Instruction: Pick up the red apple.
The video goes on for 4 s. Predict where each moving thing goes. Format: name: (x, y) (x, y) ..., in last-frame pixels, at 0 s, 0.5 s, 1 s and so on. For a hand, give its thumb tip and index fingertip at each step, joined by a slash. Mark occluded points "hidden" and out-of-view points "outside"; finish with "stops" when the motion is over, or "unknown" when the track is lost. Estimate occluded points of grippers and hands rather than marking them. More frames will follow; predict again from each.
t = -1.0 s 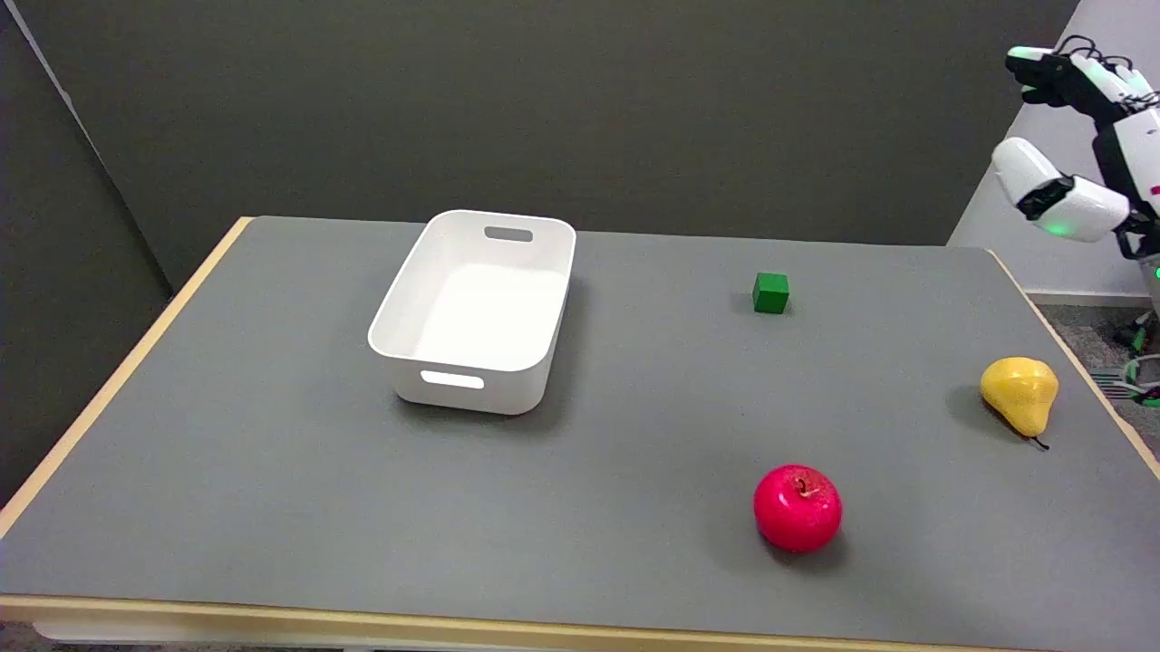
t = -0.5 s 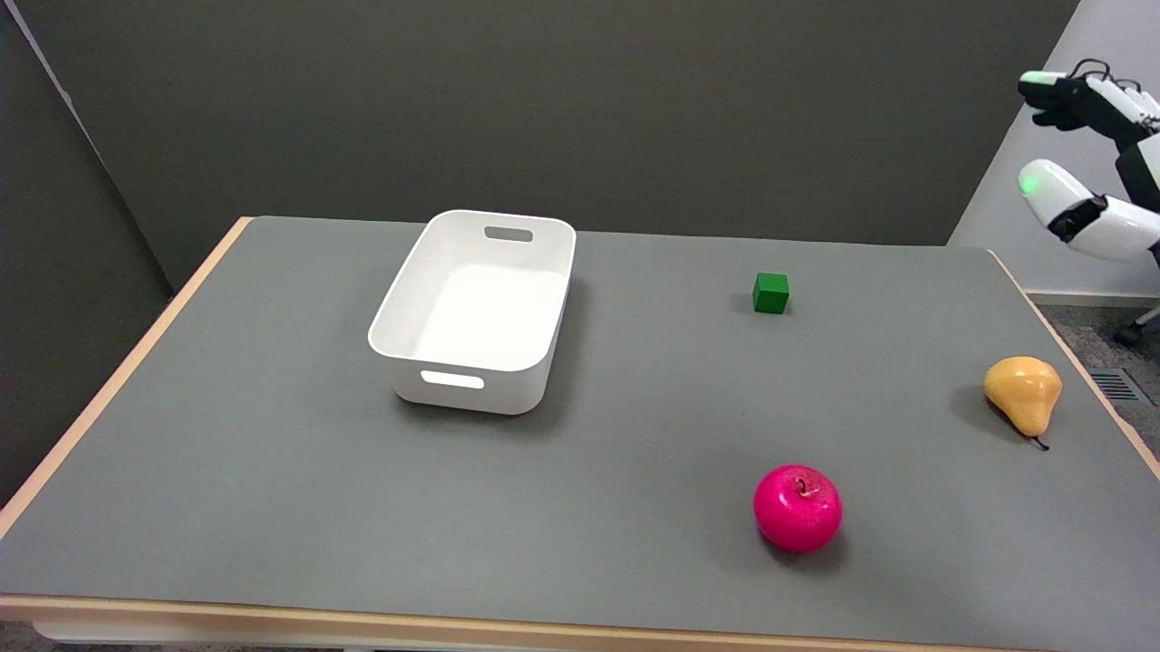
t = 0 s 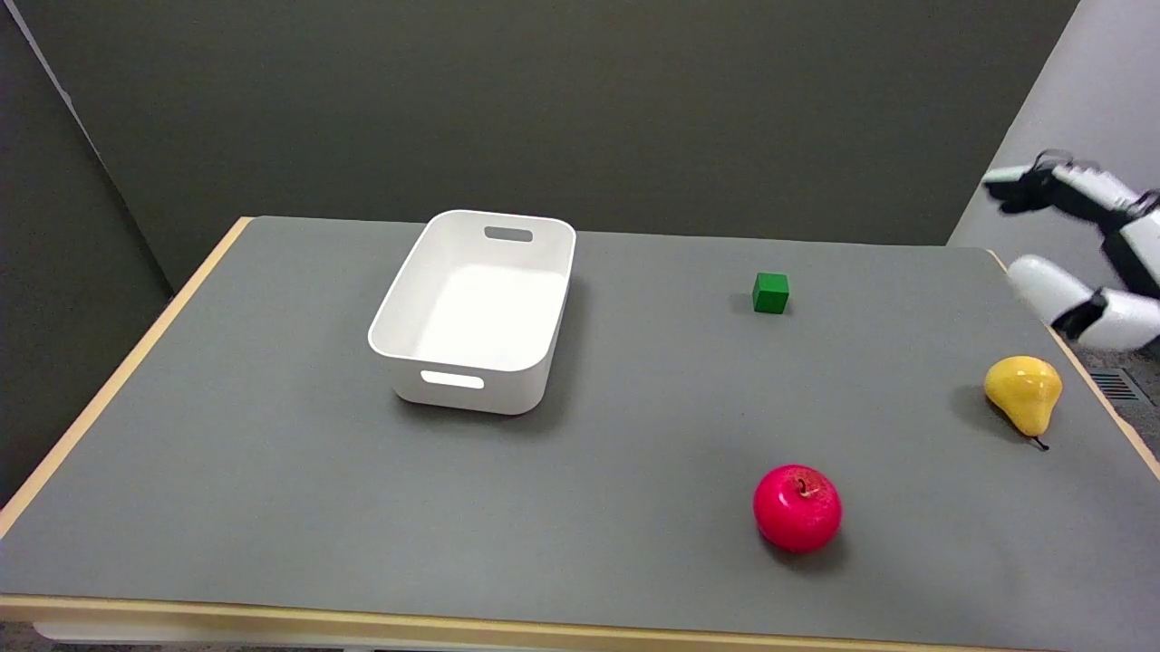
red apple: (797, 509) (797, 509) (797, 509) (797, 509) (797, 509) (797, 509) (797, 495) (797, 462) (797, 428)
five-fingered robot hand: (1015, 266)/(986, 179) (924, 388)/(875, 292) (872, 444)/(824, 348) (821, 501)/(773, 404) (802, 522)/(754, 428) (796, 534)/(751, 443) (796, 532)/(758, 438) (793, 509)/(768, 408) (790, 486)/(779, 379)

